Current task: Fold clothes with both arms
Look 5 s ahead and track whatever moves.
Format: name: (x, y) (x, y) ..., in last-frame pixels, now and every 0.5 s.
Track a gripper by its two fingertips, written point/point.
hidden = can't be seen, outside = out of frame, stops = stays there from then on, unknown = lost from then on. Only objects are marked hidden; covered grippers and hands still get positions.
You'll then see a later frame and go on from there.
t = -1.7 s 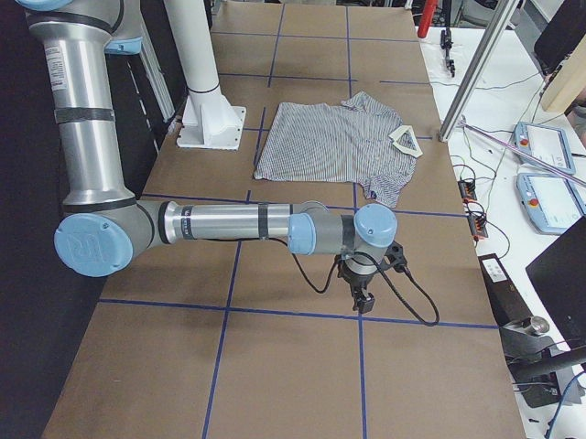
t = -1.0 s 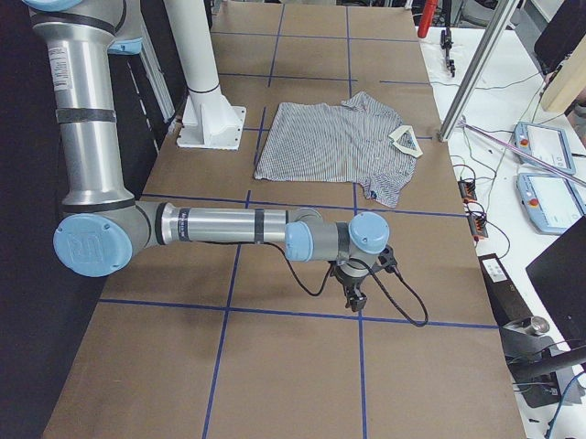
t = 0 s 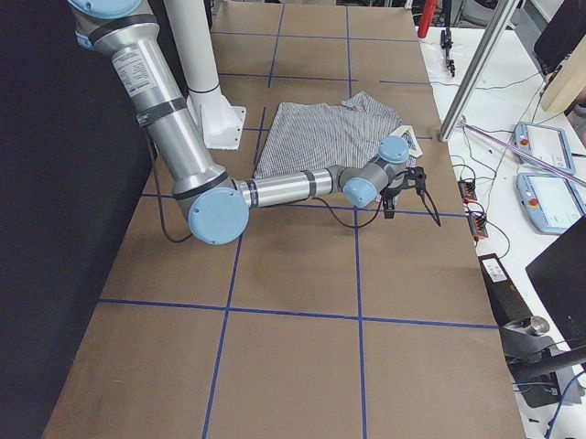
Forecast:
robot's left gripper: outside/(341, 2) outside/(338, 3) outside/(339, 2) outside/(340, 1) outside/(340, 0) outside/(340, 0) outside/(340, 0) outside/(342, 3) (360, 22)/(356, 24) (377, 55)/(375, 62) (371, 79)/(369, 86)
robot's right gripper: (388, 192)/(389, 213) (396, 187)/(394, 204) (396, 198)/(393, 211) (395, 205)/(394, 205) (391, 177)/(391, 177) (381, 157)/(381, 157) (387, 157)/(387, 157) (392, 153)/(391, 160) (395, 144)/(391, 162) (384, 140)/(381, 160) (377, 137)/(374, 159)

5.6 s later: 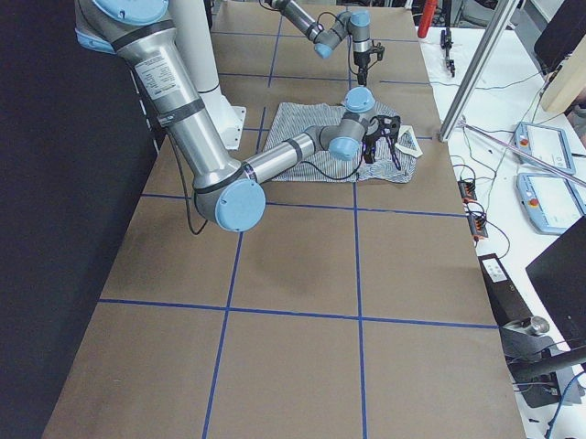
robot's left gripper: (365, 89)/(363, 93) (364, 91)/(362, 95) (363, 93)/(361, 97) (365, 96)/(365, 96) (372, 99)/(372, 99) (373, 116)/(373, 117) (378, 121)/(378, 122) (376, 114)/(375, 119) (350, 94)/(349, 97) (335, 88)/(334, 90) (334, 89)/(333, 91)
robot's right gripper: (377, 140)/(373, 161) (377, 142)/(373, 163) (377, 142)/(374, 163) (377, 142)/(374, 163) (378, 142)/(374, 163) (377, 143)/(374, 164) (377, 143)/(374, 165) (376, 137)/(372, 159) (331, 143)/(323, 163) (288, 154)/(278, 169) (276, 162)/(266, 175)

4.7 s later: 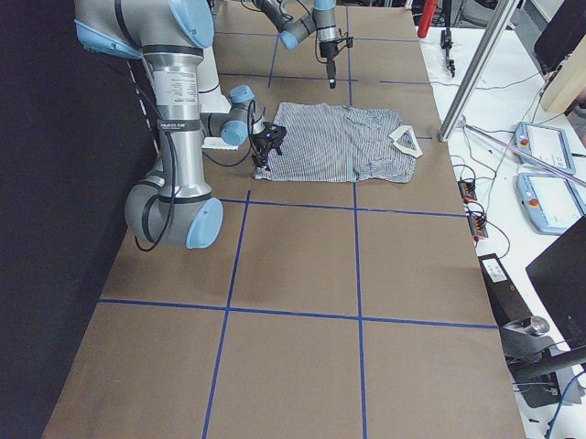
robot's left gripper: (335, 88)/(334, 90) (334, 89)/(333, 91) (334, 91)/(334, 94) (334, 91)/(334, 94) (331, 92)/(332, 94) (302, 97)/(303, 101) (287, 102)/(288, 107) (284, 104)/(285, 109) (283, 106)/(283, 106) (268, 92)/(268, 92) (278, 82)/(278, 82)
robot's right gripper: (281, 156)/(270, 171) (275, 165)/(265, 177) (269, 171)/(259, 181) (264, 176)/(262, 179) (261, 169)/(261, 169) (260, 163)/(260, 164) (261, 164)/(260, 164) (261, 164)/(260, 164) (261, 163)/(261, 163) (256, 154)/(256, 154) (277, 139)/(277, 139)

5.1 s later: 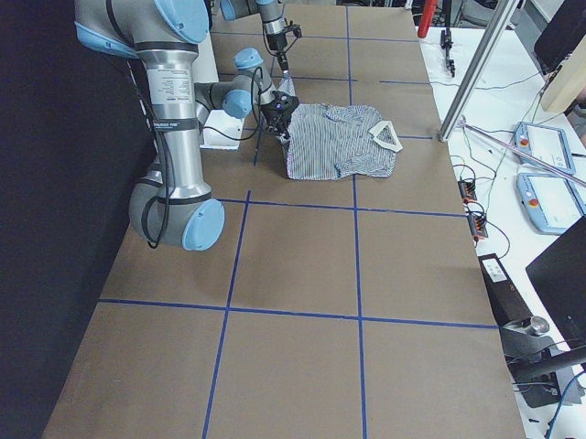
striped polo shirt: (331, 139) (341, 139) (350, 140) (358, 140) (358, 140) (359, 140) (359, 140) (359, 140) (359, 140) (357, 139) (337, 143)
robot's left gripper: (286, 81)/(286, 81) (337, 89)/(337, 89) (365, 93)/(365, 93) (372, 96)/(372, 97) (372, 94)/(374, 97) (371, 89)/(372, 92) stops
robot's right gripper: (286, 139)/(286, 139) (347, 149)/(346, 149) (388, 159)/(388, 159) (395, 160)/(394, 161) (393, 152)/(388, 161) (356, 158)/(349, 169) (341, 164)/(334, 176) (338, 168)/(332, 178) (335, 171)/(334, 172) (323, 162)/(323, 162) (278, 154)/(278, 154)

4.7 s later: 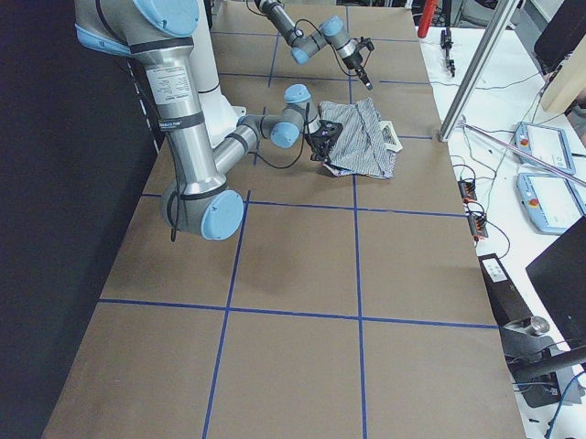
striped polo shirt: (356, 138) (325, 146) (295, 154) (285, 156) (280, 156) stops
robot's left gripper: (370, 88)/(372, 91) (370, 88)/(372, 91) (370, 85)/(371, 88) (350, 87)/(351, 88) (305, 98)/(307, 102) (289, 111)/(291, 117) (291, 113)/(292, 118) (292, 114)/(292, 117) (298, 113)/(298, 113) (304, 109)/(304, 109) (299, 109)/(300, 114)
robot's right gripper: (306, 158)/(306, 158) (261, 156)/(261, 157) (222, 156)/(222, 156) (222, 151)/(217, 162) (258, 139)/(248, 157) (272, 140)/(262, 159) stops

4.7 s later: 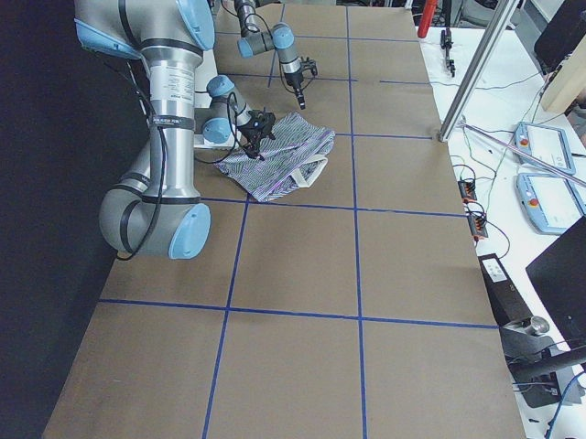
striped polo shirt: (277, 156) (277, 156) (277, 156) (277, 156) (277, 156) (281, 152) (285, 148) (296, 141) (310, 133) (324, 125) (330, 122)
robot's left gripper: (303, 108)/(304, 111) (298, 110)/(299, 115) (295, 112)/(296, 116) (293, 113)/(294, 117) (293, 115)/(293, 116) (294, 114)/(294, 114) (307, 106)/(307, 106) (342, 92)/(342, 92) (379, 96)/(379, 96) (383, 97)/(384, 99) (375, 85)/(377, 90)
robot's right gripper: (274, 141)/(264, 160) (274, 141)/(264, 160) (274, 141)/(264, 160) (274, 142)/(264, 160) (274, 141)/(264, 160) (274, 141)/(264, 160) (274, 141)/(264, 160) (275, 140)/(265, 159) (277, 139)/(267, 158) (281, 134)/(271, 153) (288, 127)/(276, 144)

